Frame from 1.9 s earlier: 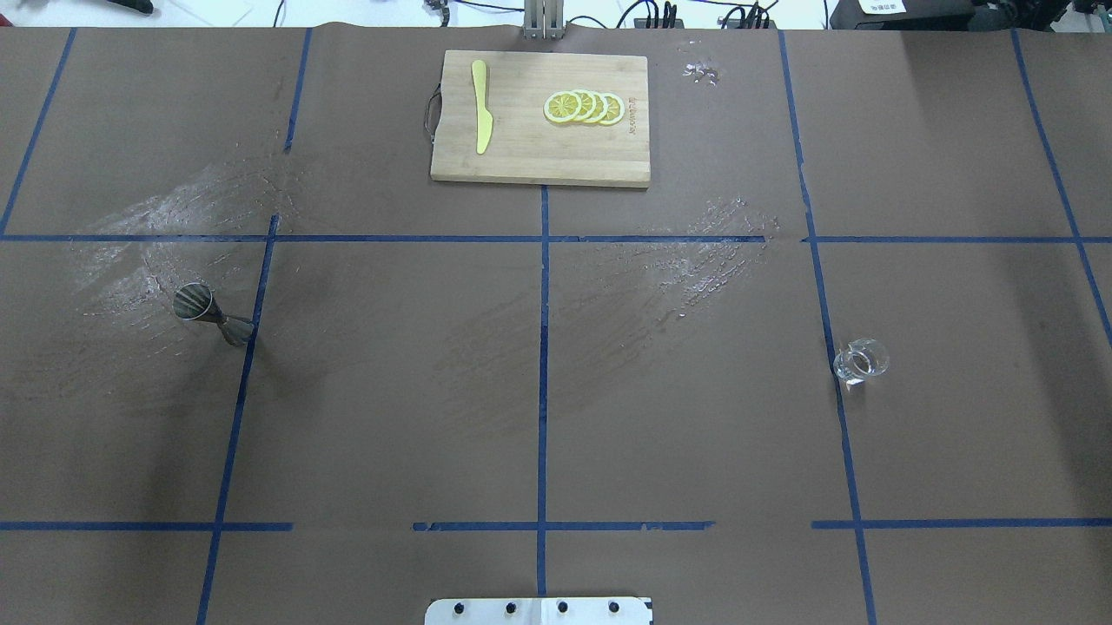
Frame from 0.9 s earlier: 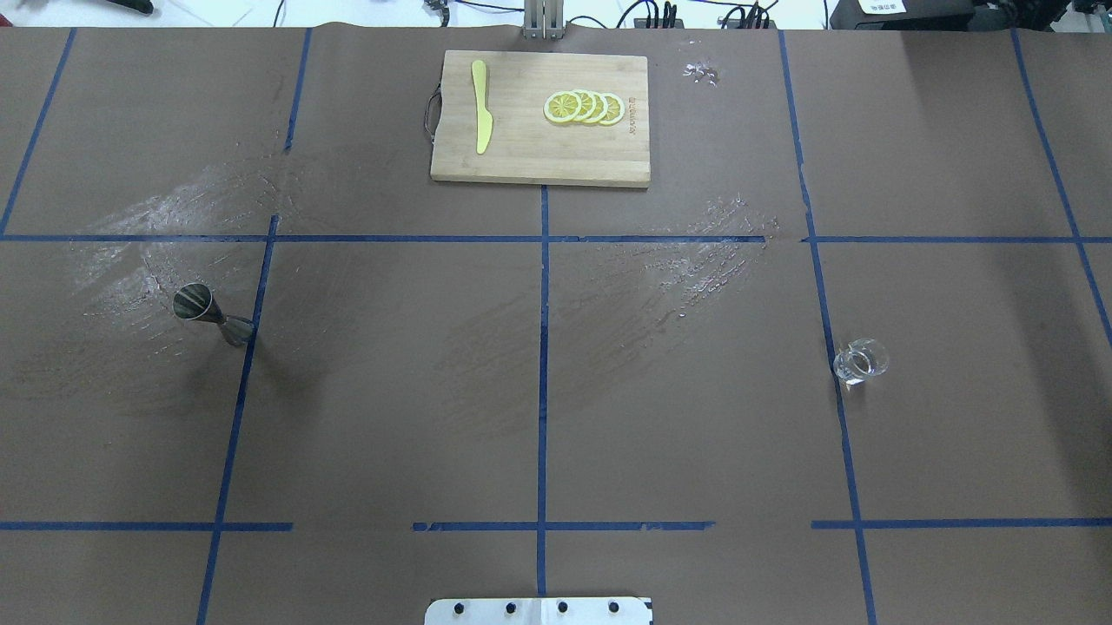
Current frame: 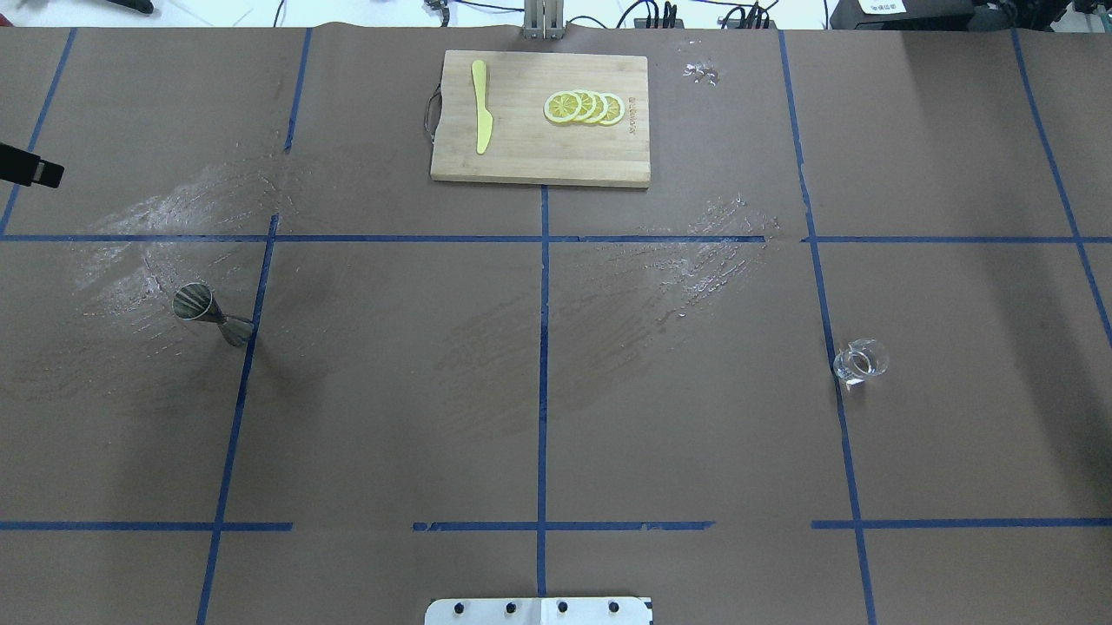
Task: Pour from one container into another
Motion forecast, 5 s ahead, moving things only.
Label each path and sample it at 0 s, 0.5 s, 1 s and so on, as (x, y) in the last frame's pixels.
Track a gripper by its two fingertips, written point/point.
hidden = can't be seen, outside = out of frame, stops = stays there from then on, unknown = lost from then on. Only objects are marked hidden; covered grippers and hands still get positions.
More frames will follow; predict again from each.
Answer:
robot's left gripper: outside/(57, 178) (44, 243)/(119, 254) (96, 312)/(172, 315) (133, 375)/(209, 368) (158, 373)/(228, 360) (177, 354)/(244, 341) (197, 344)/(264, 332) (188, 321)/(253, 309) (193, 310)/(255, 298) (202, 305)/(250, 297) (212, 299)/(227, 297)
robot's right gripper: outside outside outside outside outside (1073, 220)/outside (999, 256)/(1077, 262) (967, 290)/(1043, 294) (954, 308)/(1029, 311) (924, 329)/(998, 331) (912, 339)/(986, 340)

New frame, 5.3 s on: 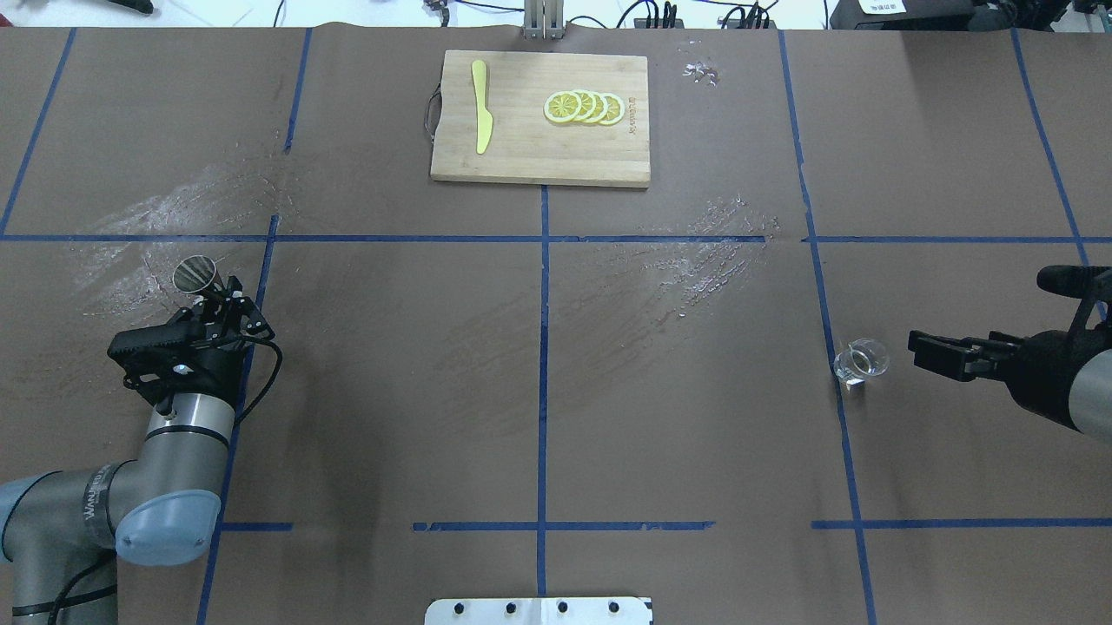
steel jigger: (214, 290) (220, 264) (228, 268) (237, 272) (241, 273) (243, 275) (244, 277) (245, 279) (310, 280) (393, 281) (477, 281)
small clear glass cup: (860, 363) (860, 363) (860, 363) (860, 363) (860, 363) (860, 363) (860, 363) (860, 363) (841, 341) (817, 314) (793, 286)
robot's left gripper: (219, 281)/(235, 279) (226, 255)/(243, 253) (247, 256)/(263, 255) (249, 265)/(265, 265) (252, 266)/(268, 266) (253, 268)/(269, 268) (252, 272)/(268, 272) (252, 272)/(267, 272) (271, 268)/(286, 268) (363, 254)/(379, 256) (476, 278)/(491, 285)
robot's right gripper: (910, 339)/(985, 339) (888, 353)/(963, 350) (875, 348)/(944, 346) (845, 354)/(912, 350) (836, 362)/(902, 356) (828, 364)/(891, 359) (830, 364)/(887, 358) (833, 360)/(872, 356) (818, 351)/(853, 347) (805, 331)/(841, 323) (769, 292)/(806, 277)

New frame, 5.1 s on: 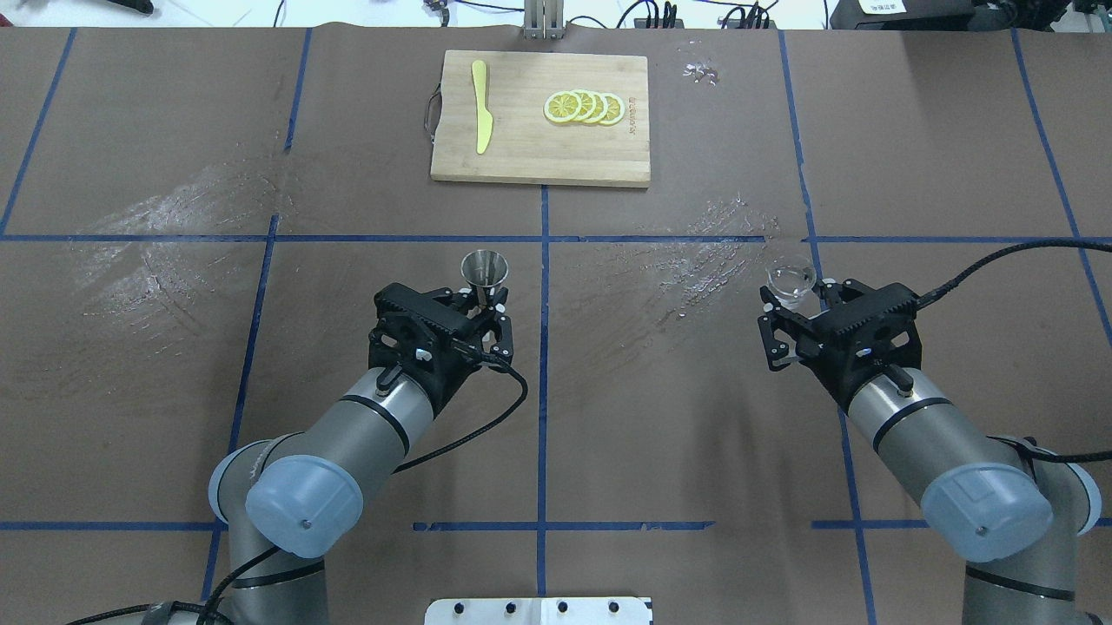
steel jigger: (486, 281) (544, 302) (571, 311) (585, 306) (594, 298) (599, 291) (598, 289) (598, 291) (599, 292) hidden hidden
small clear glass cup: (791, 283) (756, 265) (727, 249) (727, 227) (687, 239) (660, 250) (654, 255) (646, 252) (638, 248) stops
robot's left gripper: (487, 282)/(502, 289) (549, 308)/(563, 317) (574, 315)/(588, 324) (587, 309)/(599, 318) (599, 302)/(612, 312) (600, 291)/(613, 301) stops
robot's right gripper: (764, 289)/(801, 273) (729, 279)/(761, 254) (707, 269)/(737, 241) (706, 246)/(734, 212) (671, 253)/(699, 217) (651, 281)/(676, 244) (651, 286)/(674, 248) (645, 273)/(666, 234) (637, 261)/(657, 221) (639, 259)/(654, 217) (636, 258)/(647, 216)

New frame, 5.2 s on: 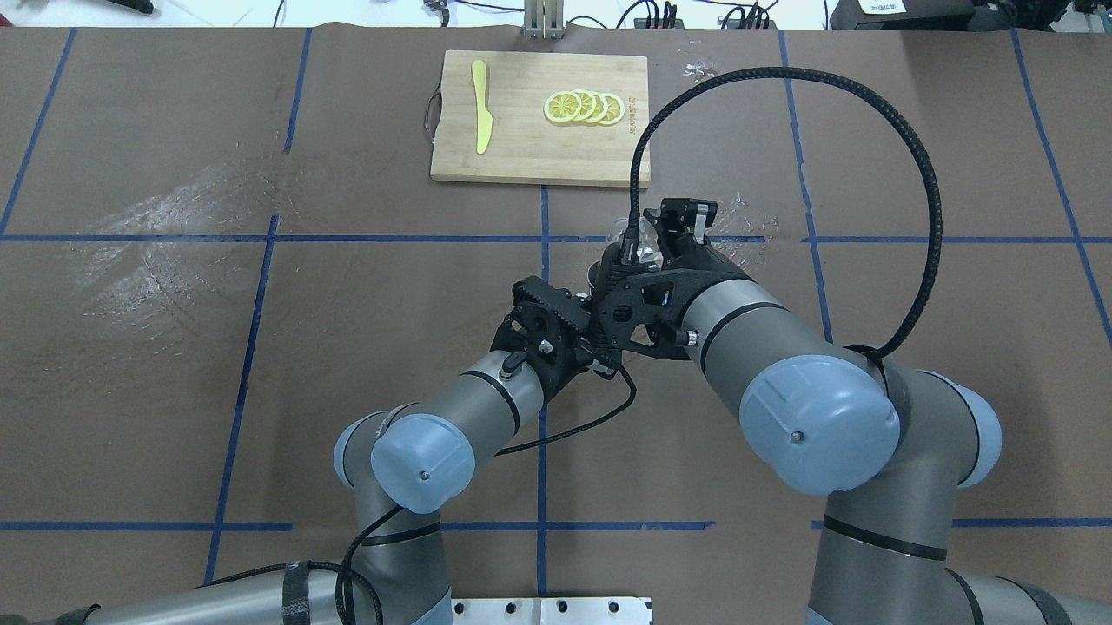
steel jigger: hidden hidden hidden hidden hidden (557, 255) (504, 232) (375, 226) (311, 232) (223, 240) (159, 249)
small clear glass cup: (638, 245) (638, 243) (639, 241) (666, 237) (693, 232) (723, 228) (788, 239) (881, 272) (904, 287) (930, 295) (945, 295)
robot's left gripper: (606, 292)/(619, 302) (607, 292)/(620, 302) (607, 292)/(620, 301) (606, 291)/(619, 300) (596, 281)/(609, 291) (562, 254)/(575, 263) (490, 228)/(503, 237) (381, 223)/(394, 231) (271, 237)/(286, 243) (196, 228)/(213, 231) (168, 241)/(184, 240)
robot's right gripper: (638, 256)/(648, 215) (649, 248)/(654, 206) (644, 254)/(650, 212) (635, 256)/(649, 215) (643, 249)/(666, 210) (710, 247)/(745, 214) (787, 258)/(829, 236) (847, 284)/(887, 272) (884, 300)/(922, 298) (900, 297)/(939, 299) (910, 296)/(948, 298)

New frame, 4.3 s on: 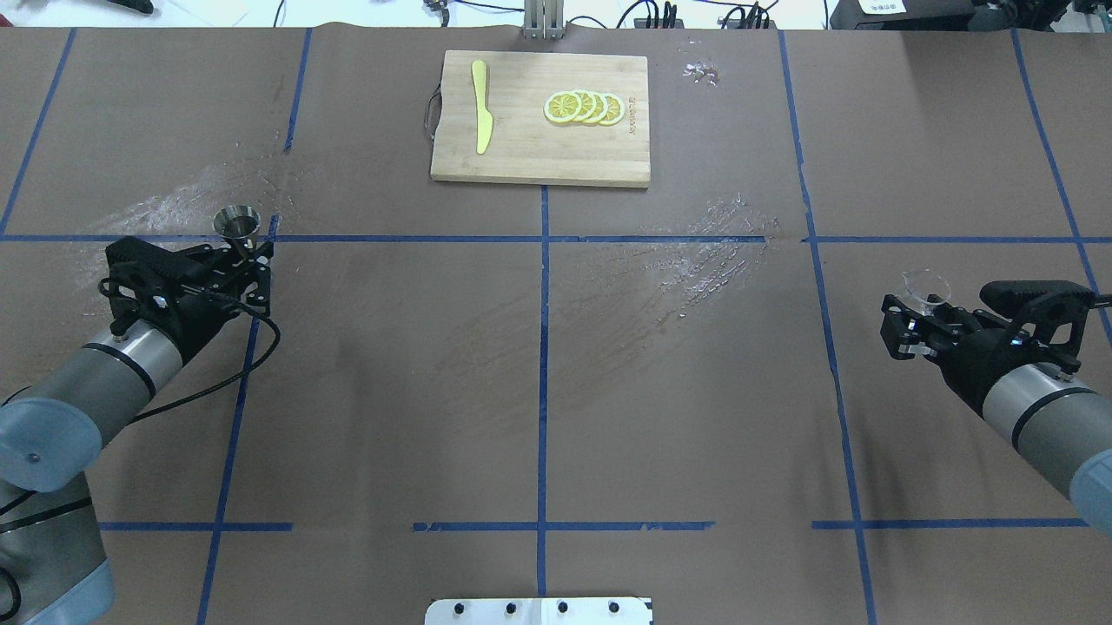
steel jigger: (250, 240) (168, 241) (173, 277) (197, 298) (210, 309) (210, 311) stops
small clear glass cup: (924, 295) (942, 295) (943, 295) (942, 295) (938, 297) (936, 301) (933, 305) (932, 312) (931, 320) (924, 329) (911, 341)
robot's left gripper: (214, 233)/(230, 237) (170, 230)/(185, 230) (184, 266)/(199, 266) (209, 290)/(224, 290) (220, 299)/(235, 299) (218, 301)/(233, 301) (217, 303)/(235, 303) (207, 307)/(247, 308) (187, 321)/(252, 326) (170, 338)/(235, 348) (152, 361)/(217, 374)
robot's right gripper: (893, 300)/(931, 300) (909, 296)/(948, 298) (910, 295)/(947, 297) (906, 295)/(944, 298) (903, 298)/(941, 300) (900, 301)/(938, 303) (897, 304)/(935, 305) (897, 310)/(936, 311) (897, 317)/(935, 317) (894, 325)/(931, 327) (869, 339)/(905, 340)

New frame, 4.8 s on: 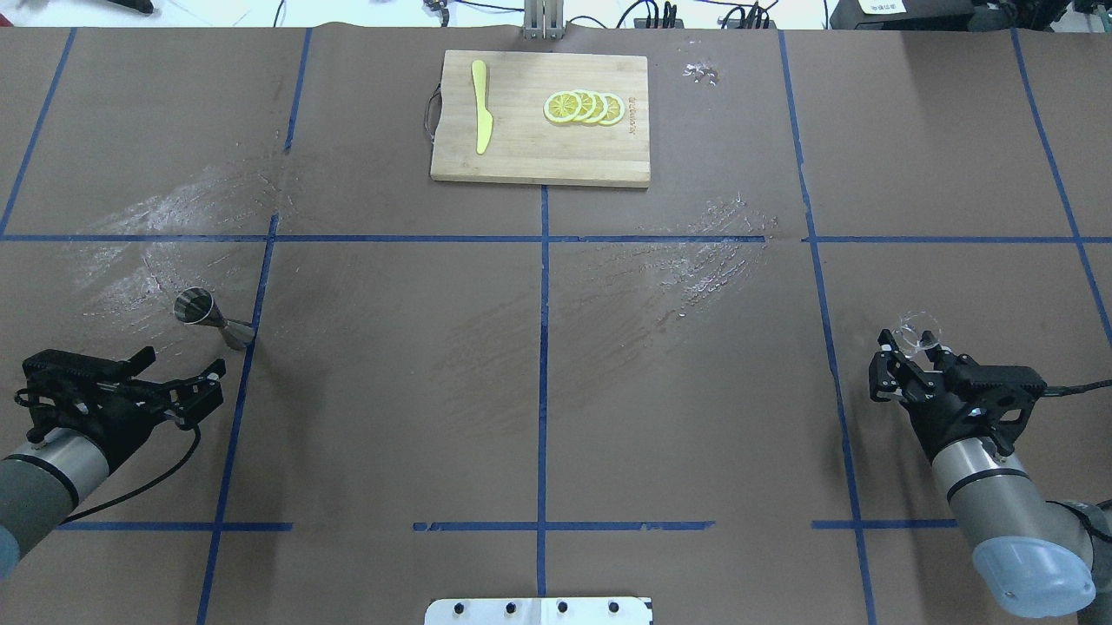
small clear glass cup: (916, 337) (906, 345) (896, 353) stops
robot's left gripper: (159, 351)/(224, 363) (156, 367)/(220, 382) (160, 374)/(223, 391) (155, 384)/(219, 405) (166, 394)/(228, 418) (165, 403)/(230, 429) (162, 406)/(227, 431) (154, 410)/(217, 436) (97, 362)/(160, 397) outside/(49, 287) outside
robot's right gripper: (883, 332)/(920, 333) (858, 345)/(894, 345) (860, 351)/(895, 351) (856, 353)/(903, 354) (848, 359)/(914, 359) (870, 379)/(936, 379) (902, 421)/(972, 421) (912, 499)/(991, 499) (922, 446)/(1014, 445) (958, 350)/(1058, 331) (1053, 270)/outside

